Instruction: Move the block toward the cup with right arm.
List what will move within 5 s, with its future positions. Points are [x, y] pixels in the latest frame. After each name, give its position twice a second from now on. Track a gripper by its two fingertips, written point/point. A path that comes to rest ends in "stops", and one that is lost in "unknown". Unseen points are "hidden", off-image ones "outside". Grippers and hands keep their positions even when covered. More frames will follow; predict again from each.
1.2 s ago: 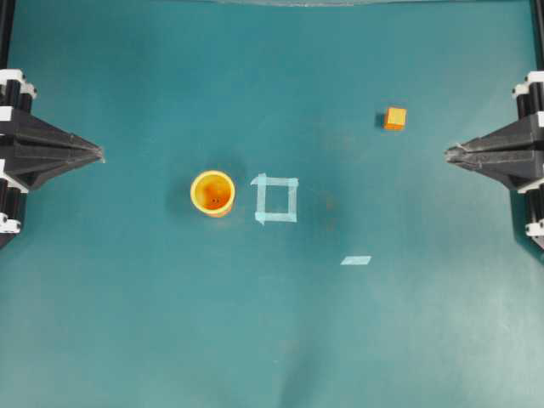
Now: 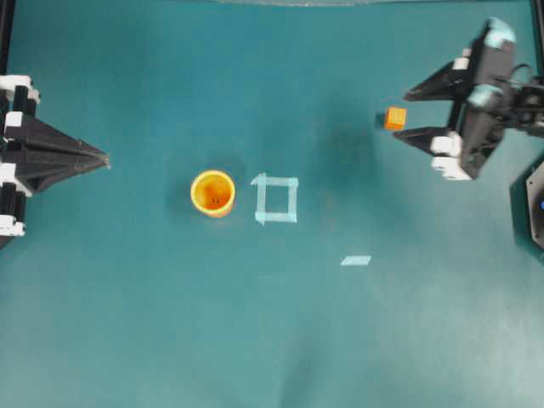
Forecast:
orange block: [394, 119] [394, 118] [394, 118] [387, 114] [341, 118] [268, 147] [240, 154] [211, 161] [201, 163] stops
robot's right gripper: [392, 147]/[407, 93] [378, 141]/[393, 93] [391, 139]/[408, 93] [387, 141]/[403, 97] [331, 127]/[340, 89] [239, 174]/[240, 131] [197, 179]/[199, 136] [196, 185]/[198, 142] stops

